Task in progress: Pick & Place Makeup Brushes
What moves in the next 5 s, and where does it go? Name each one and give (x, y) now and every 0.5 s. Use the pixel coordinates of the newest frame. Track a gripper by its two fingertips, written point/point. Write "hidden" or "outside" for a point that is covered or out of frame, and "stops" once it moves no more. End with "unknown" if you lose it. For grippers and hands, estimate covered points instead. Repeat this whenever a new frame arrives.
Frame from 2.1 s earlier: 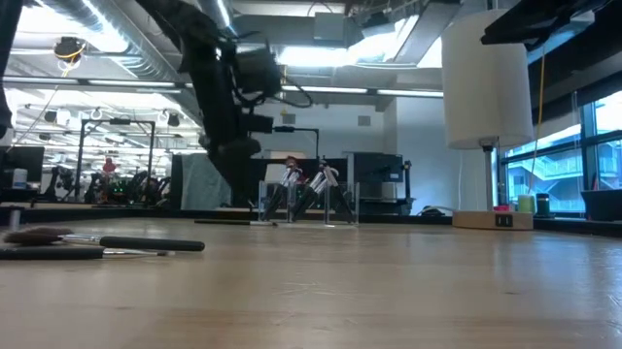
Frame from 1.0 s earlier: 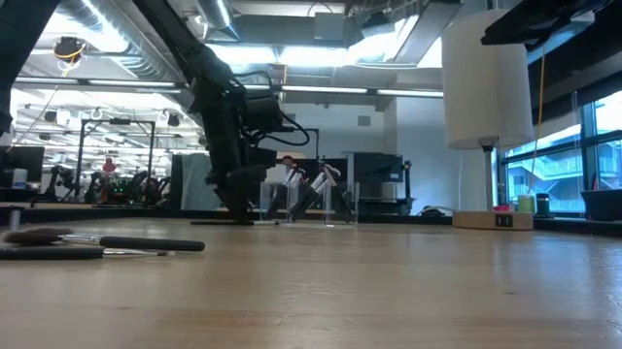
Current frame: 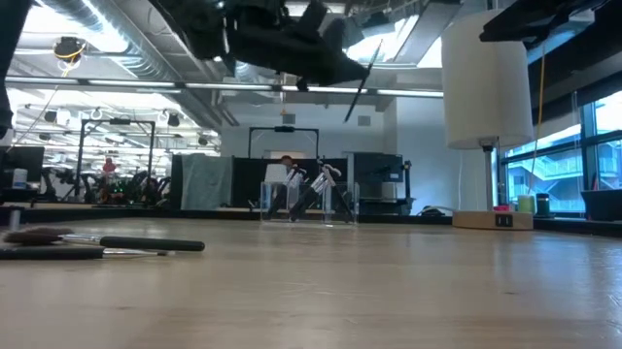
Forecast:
slim black makeup brush: (363, 80) (353, 120) (344, 134) (350, 191) stops
fluffy brown-bristled makeup brush: (104, 240) (104, 240) (104, 240) (104, 240) (104, 240) (104, 240) (117, 238) (139, 235) (152, 233) stops
robot's left gripper: (367, 76)/(368, 75) (354, 121)/(356, 121) (344, 137)/(347, 136) (341, 127)/(352, 127) (305, 112)/(315, 113) (173, 175)/(181, 171) (124, 197)/(113, 199) (76, 257)/(55, 265) (160, 200)/(159, 200) (234, 152)/(233, 152) (178, 163)/(178, 164)
robot's right gripper: (482, 35)/(479, 42) (483, 36)/(480, 43) (483, 37)/(480, 44) (484, 37)/(481, 45) (484, 38)/(481, 45) (474, 45)/(471, 52) (461, 57)/(459, 62) (459, 55)/(457, 60) (459, 55)/(457, 60) (461, 57)/(459, 62) (425, 44)/(420, 56)

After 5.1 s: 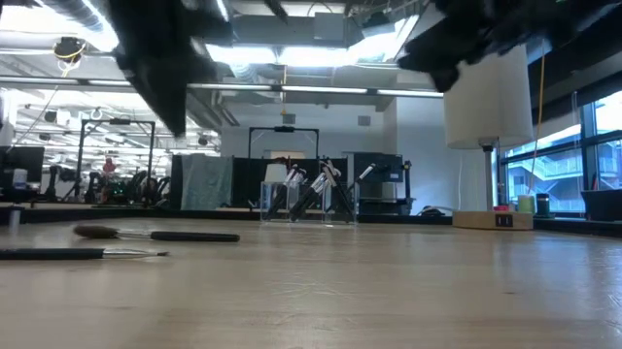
fluffy brown-bristled makeup brush: (156, 235) (156, 235) (156, 235) (169, 234) (191, 234) (200, 234) (209, 234) (221, 235) (238, 235) (238, 148) (289, 81)
robot's left gripper: (180, 138)/(180, 139) (136, 144)/(144, 145) (122, 106)/(138, 107) (140, 87)/(150, 85) (137, 90)/(148, 88) (120, 103)/(131, 102) (134, 96)/(144, 94) (138, 104)/(148, 104) (138, 106)/(149, 106) (134, 109)/(144, 109) (156, 87)/(166, 85)
robot's right gripper: (405, 48)/(400, 61) (271, 143)/(273, 152) (153, 189)/(162, 192) (152, 244)/(162, 242) (189, 247)/(191, 247) (235, 139)/(236, 139) (272, 174)/(273, 174) (258, 237)/(259, 233) (302, 262)/(301, 262) (290, 176)/(290, 176) (313, 92)/(313, 94)

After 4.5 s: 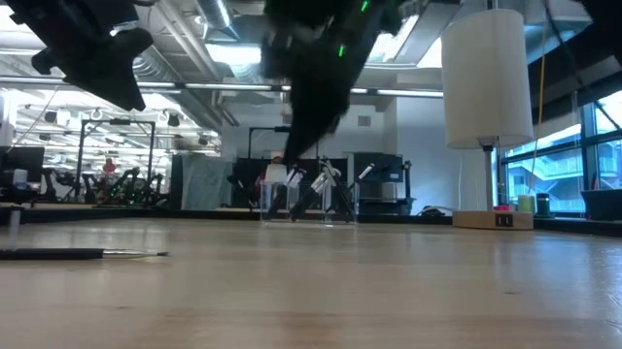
fluffy brown-bristled makeup brush: (238, 148) (289, 81) (312, 59) (315, 66) (335, 68) (317, 197) (311, 229) (311, 195) (310, 154) (310, 112) (346, 101)
robot's left gripper: (134, 109)/(144, 109) (156, 87)/(166, 85) (227, 95)/(237, 94) (307, 93)/(317, 88) (333, 58)/(340, 50) (304, 88)/(312, 83) (304, 172)/(315, 169) (305, 223)/(319, 225) (304, 239)/(308, 239) (315, 144)/(318, 144) (335, 90)/(338, 90)
robot's right gripper: (290, 176)/(290, 176) (313, 92)/(313, 94) (322, 75)/(322, 77) (325, 97)/(325, 99) (324, 94)/(324, 95) (329, 115)/(329, 116) (360, 76)/(360, 78) (437, 36)/(436, 38) (450, 35)/(450, 37) (464, 23)/(463, 26) (470, 17)/(469, 19)

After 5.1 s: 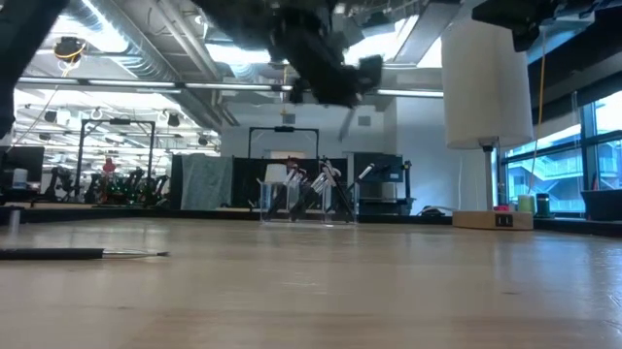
fluffy brown-bristled makeup brush: (355, 101) (353, 130) (351, 160) (350, 189) stops
fine-tipped black makeup brush: (78, 253) (78, 253) (78, 253) (78, 253) (78, 253) (78, 253) (78, 253) (78, 253) (81, 254) (176, 225) (311, 134)
robot's left gripper: (352, 102)/(355, 102) (364, 131)/(367, 131) (354, 140)/(357, 140) (348, 154)/(356, 153) (329, 110)/(339, 109) (216, 119)/(219, 112) (110, 212)/(94, 216) (108, 239)/(95, 247) (96, 270)/(90, 274) (206, 235)/(206, 237) (350, 114)/(352, 114)
robot's right gripper: (470, 17)/(469, 19) (471, 31)/(471, 33) (471, 29)/(471, 31) (470, 26)/(470, 28) (471, 30)/(471, 31) (470, 26)/(470, 28) (470, 22)/(469, 24) stops

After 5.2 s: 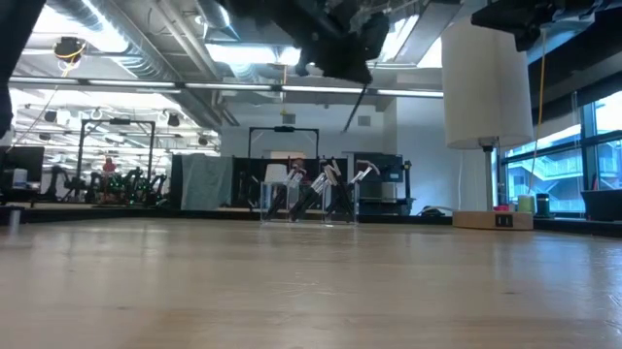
fine-tipped black makeup brush: (363, 93) (359, 132) (346, 192) stops
robot's left gripper: (367, 83)/(368, 82) (360, 139)/(361, 138) (355, 145)/(361, 145) (356, 106)/(367, 105) (354, 71)/(363, 70) (299, 89)/(308, 92) (248, 114)/(255, 115) (238, 55)/(238, 52) (199, 43)/(199, 41) (180, 64)/(180, 64) (173, 70)/(172, 70)
robot's right gripper: (469, 22)/(469, 24) (470, 33)/(470, 34) (470, 33)/(470, 35) (470, 35)/(471, 36) (431, 50)/(430, 52) (388, 42)/(387, 45) (388, 38)/(387, 40) (359, 27)/(359, 28) outside outside (495, 5)/(495, 5)

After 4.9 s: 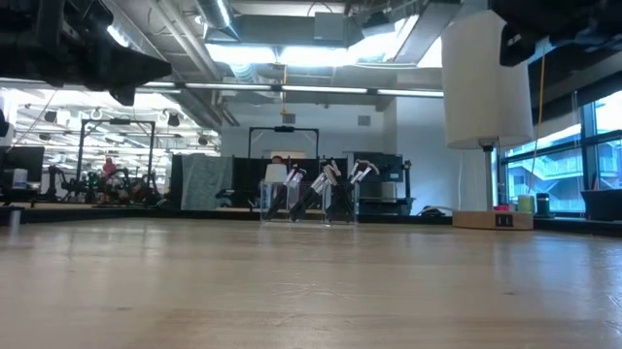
robot's left gripper: (173, 68)/(173, 68) (171, 78)/(171, 78) (166, 89)/(166, 89) (152, 87)/(152, 87) (160, 93)/(159, 93) stops
robot's right gripper: (494, 3)/(494, 3) (494, 15)/(494, 15) (487, 46)/(486, 46) (487, 60)/(487, 60) (485, 73)/(485, 73) (470, 93)/(469, 95) (471, 110)/(471, 112) (473, 118)/(472, 119) stops

